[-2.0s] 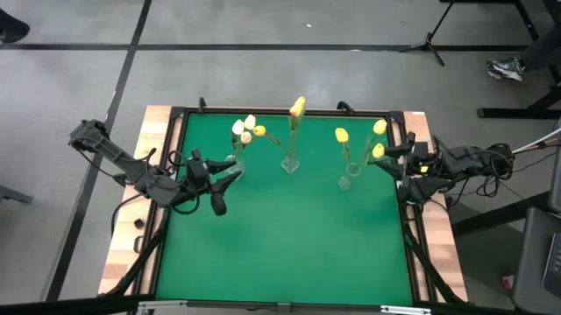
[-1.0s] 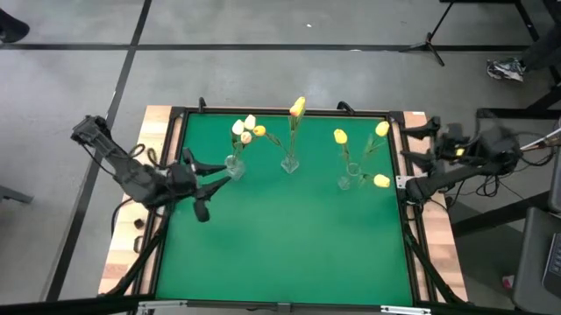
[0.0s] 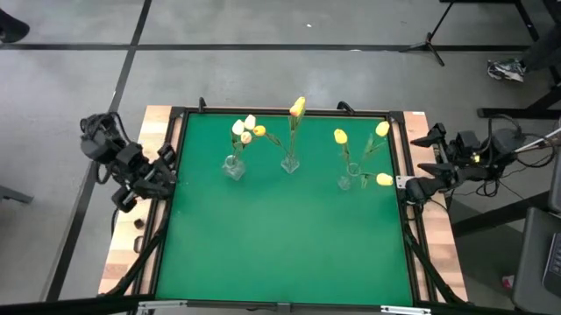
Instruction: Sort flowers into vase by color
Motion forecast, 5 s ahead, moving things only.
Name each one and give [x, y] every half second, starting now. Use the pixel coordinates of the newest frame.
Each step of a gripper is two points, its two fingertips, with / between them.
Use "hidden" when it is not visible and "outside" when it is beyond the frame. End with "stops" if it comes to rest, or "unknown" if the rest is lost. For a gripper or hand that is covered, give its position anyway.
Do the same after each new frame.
yellow tulip: [371, 178] [368, 178] [362, 178] [359, 169] [358, 167] [358, 168] [359, 168] [359, 167] [359, 161] [359, 160] [355, 163]
yellow tulip: [344, 149] [344, 149] [344, 149] [343, 142] [342, 137] stops
robot's left gripper: [178, 183]/[170, 193] [183, 200]/[174, 208] [184, 207]/[175, 214] [166, 225]/[156, 230] [166, 220]/[155, 226] [167, 221]/[156, 226] [153, 231]/[143, 236] [176, 223]/[166, 230] [194, 209]/[186, 217] [212, 192]/[207, 200] [219, 183]/[216, 191]
robot's right gripper: [418, 163]/[411, 142] [389, 177]/[383, 157] [375, 183]/[370, 164] [363, 191]/[359, 172] [378, 182]/[373, 163] [375, 189]/[371, 171] [359, 201]/[354, 183] [355, 196]/[352, 178] [351, 182]/[353, 164] [351, 179]/[353, 162] [347, 183]/[350, 165]

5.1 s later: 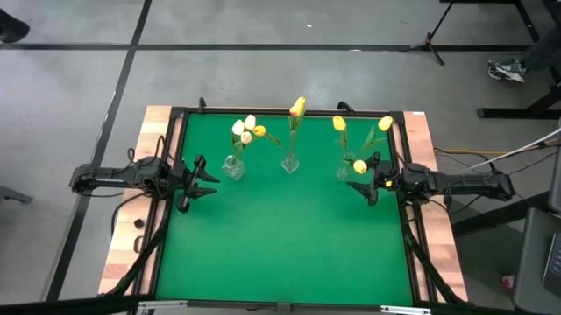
robot's right gripper: [347, 183]/[349, 166] [347, 181]/[349, 167] [347, 183]/[348, 169] [348, 188]/[347, 172] [348, 188]/[347, 177] stops

